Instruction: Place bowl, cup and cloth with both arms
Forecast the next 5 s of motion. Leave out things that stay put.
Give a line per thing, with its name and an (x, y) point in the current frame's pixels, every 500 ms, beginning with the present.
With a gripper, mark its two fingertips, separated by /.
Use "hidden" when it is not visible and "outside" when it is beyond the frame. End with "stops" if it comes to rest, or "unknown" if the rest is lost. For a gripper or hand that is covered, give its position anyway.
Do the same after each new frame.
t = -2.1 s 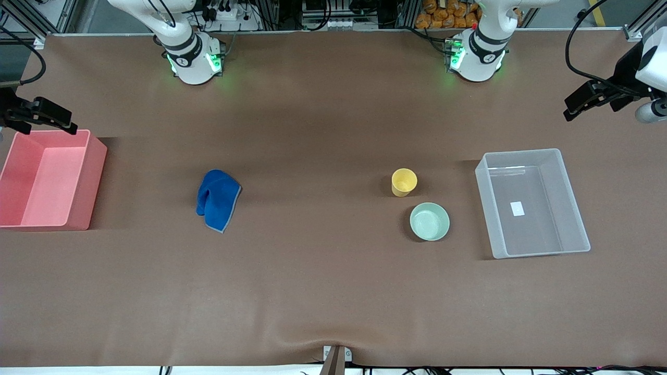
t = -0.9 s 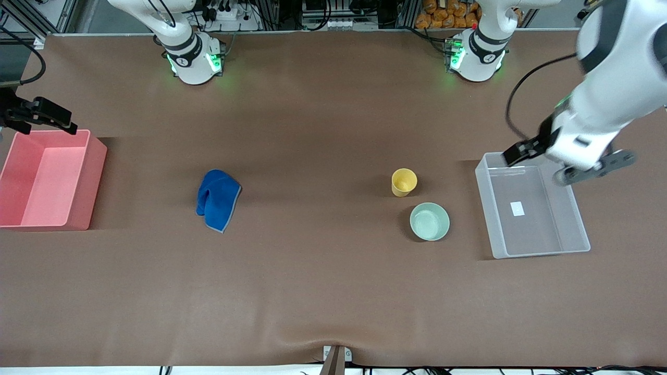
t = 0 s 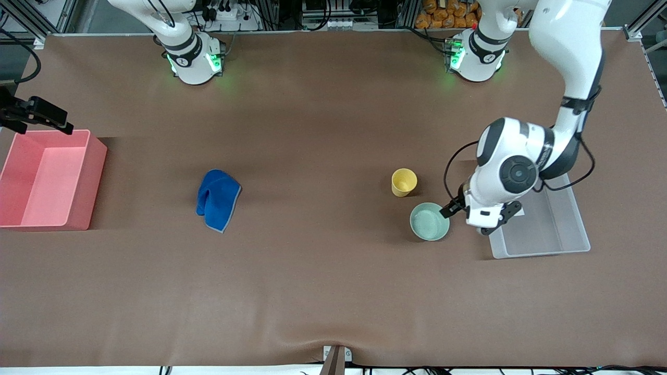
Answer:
blue cloth: (218, 199) (218, 199) (218, 199) (218, 199) (218, 199) (218, 199) (218, 199) (217, 199) (204, 198) (185, 197) (153, 195)
pale green bowl: (429, 221) (429, 221) (427, 219) (466, 207) (505, 196) (518, 189) (514, 182) stops
robot's left gripper: (447, 210)/(469, 192) (429, 211)/(442, 198) (438, 209)/(440, 207) (479, 216)/(480, 216) (528, 189)/(529, 189) (536, 181)/(537, 181) (526, 177)/(527, 177) (524, 177)/(536, 173) (514, 183)/(544, 175) (442, 181)/(471, 174) (409, 183)/(433, 176)
robot's right gripper: (28, 130)/(70, 130) (42, 145)/(82, 146) (91, 178)/(125, 178) (133, 197)/(161, 203) (163, 198)/(186, 208) (180, 194)/(201, 207) (188, 191)/(206, 201) (202, 194)/(204, 195) (200, 197)/(200, 197) (178, 190)/(179, 190) (132, 178)/(133, 178)

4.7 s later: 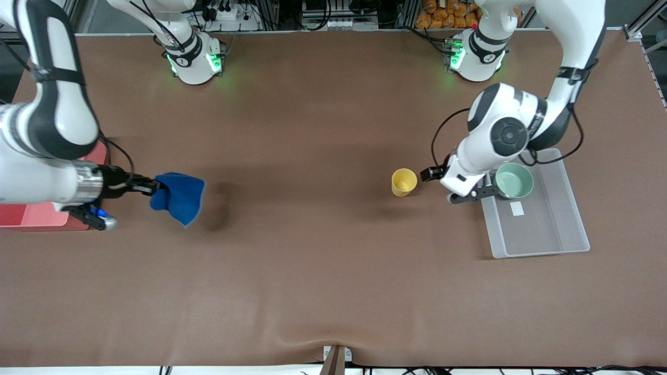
blue cloth: (179, 197) (141, 195) (92, 190) (43, 184) (37, 182) (51, 181) stops
yellow cup: (403, 182) (403, 182) (404, 183) (431, 195) (498, 210) (536, 210) (542, 214) (534, 218) stops
robot's left gripper: (428, 179)/(456, 173) (405, 185)/(427, 179) (409, 181)/(416, 179) (430, 191)/(431, 191) (512, 207)/(513, 207) (557, 206)/(558, 206) (554, 214)/(554, 214) (544, 218)/(545, 218) (536, 220)/(544, 218) (546, 223)/(574, 219) (573, 202)/(610, 198)
robot's right gripper: (163, 183)/(163, 183) (120, 177)/(120, 177) (68, 174)/(68, 174) (8, 169)/(9, 169) (12, 169)/(12, 169) (33, 172)/(33, 172) (41, 178)/(42, 178) (35, 180)/(50, 179) (13, 188)/(41, 185) (3, 188)/(36, 185) (25, 188)/(60, 187)

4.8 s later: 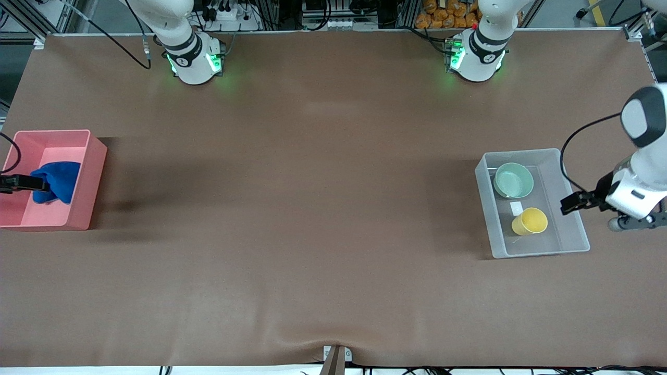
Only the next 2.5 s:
robot's left gripper: (564, 212)/(598, 208) (583, 182)/(625, 177) (589, 177)/(632, 173) (586, 154)/(628, 148) (586, 145)/(629, 139) (587, 142)/(631, 136)
robot's right gripper: (13, 189)/(48, 187) (61, 182)/(97, 183) (49, 146)/(88, 148) (28, 121)/(70, 122) (17, 117)/(59, 117) (16, 117)/(59, 117)

